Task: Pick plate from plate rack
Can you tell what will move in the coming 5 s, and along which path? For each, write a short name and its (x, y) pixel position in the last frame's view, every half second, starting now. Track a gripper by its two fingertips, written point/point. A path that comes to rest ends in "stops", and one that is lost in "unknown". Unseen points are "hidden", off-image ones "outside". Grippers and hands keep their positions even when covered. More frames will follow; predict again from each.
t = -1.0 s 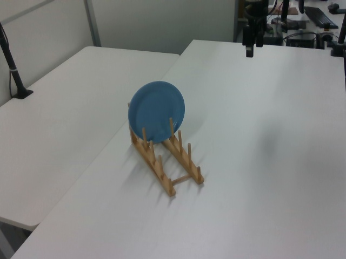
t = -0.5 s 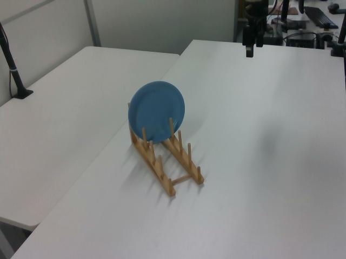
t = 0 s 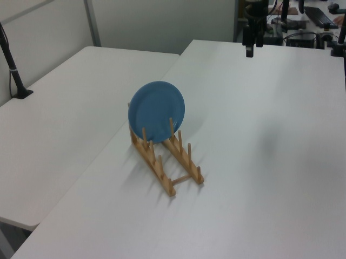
blue plate: (156, 112) (156, 112) (156, 112) (156, 112) (156, 112) (156, 112) (156, 112) (156, 112) (156, 112) (153, 111) (146, 109)
wooden plate rack: (163, 149) (163, 149) (163, 149) (163, 149) (163, 149) (163, 149) (163, 149) (163, 149) (163, 149) (158, 149) (145, 149)
gripper: (259, 48)/(250, 57) (259, 48)/(250, 57) (260, 48)/(250, 57) (255, 55)/(245, 65) (242, 50)/(234, 60) (206, 42)/(201, 56) (174, 61)/(169, 80) (164, 64)/(159, 83) (160, 74)/(155, 91) (156, 81)/(155, 85) (155, 81)/(154, 83)

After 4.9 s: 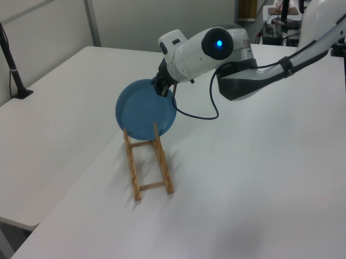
blue plate: (146, 110) (146, 105) (146, 74) (163, 60) (204, 72) (229, 84) (239, 96) (238, 108) (241, 110) stops
gripper: (155, 81)/(154, 83) (154, 78)/(154, 80) (157, 45)/(156, 47) (176, 38)/(175, 38) (224, 60)/(223, 60) (236, 70)/(236, 70) (242, 81)/(241, 81) (240, 92)/(240, 93) (243, 91)/(242, 94) (245, 71)/(240, 80) (254, 52)/(248, 62)

